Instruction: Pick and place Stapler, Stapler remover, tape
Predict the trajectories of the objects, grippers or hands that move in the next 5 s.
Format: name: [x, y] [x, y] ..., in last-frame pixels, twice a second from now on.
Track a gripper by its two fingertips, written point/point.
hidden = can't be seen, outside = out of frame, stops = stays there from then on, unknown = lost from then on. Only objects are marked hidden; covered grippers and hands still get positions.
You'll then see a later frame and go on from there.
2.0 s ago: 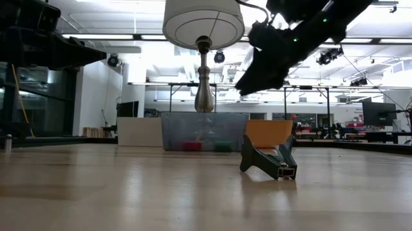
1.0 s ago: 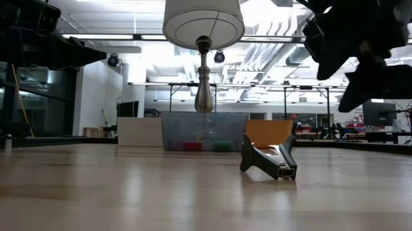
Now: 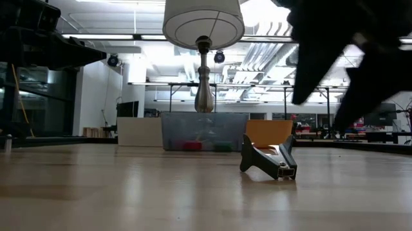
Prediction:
robot's right gripper: [296, 105]/[332, 128] [319, 147]/[345, 167] [259, 205]/[302, 208] [236, 200]/[279, 207] [244, 202]/[276, 208] [251, 203]/[287, 213] [249, 198]/[287, 208] [252, 198]/[333, 217] [291, 171]/[351, 171] [247, 158]/[306, 162] [240, 164]/[297, 166]

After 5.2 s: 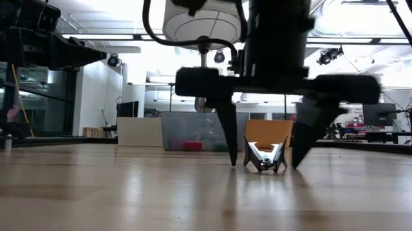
black staple remover: [266, 156] [264, 156] [262, 155] [260, 155] [260, 149] [259, 115] [257, 82] [268, 91] [279, 110] [277, 112] hidden
robot's right gripper: [241, 162]/[293, 162] [243, 163]/[283, 162] [242, 164]/[294, 162] [234, 170]/[296, 173] [246, 171]/[286, 169] [254, 166]/[268, 164] [257, 90]/[263, 87] [268, 94]/[270, 92] [278, 112]/[280, 110] [275, 112]/[280, 111] [259, 121]/[265, 121]

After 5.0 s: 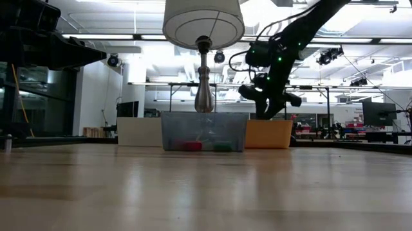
robot's right gripper: [259, 121]/[265, 121] [256, 122]/[269, 123] [253, 119]/[268, 121] [239, 98]/[249, 105] [253, 94]/[264, 103] [261, 88]/[268, 103] [289, 70]/[285, 86] [314, 60]/[304, 76] [335, 53]/[319, 69] [337, 50]/[320, 67] [337, 50]/[320, 67]

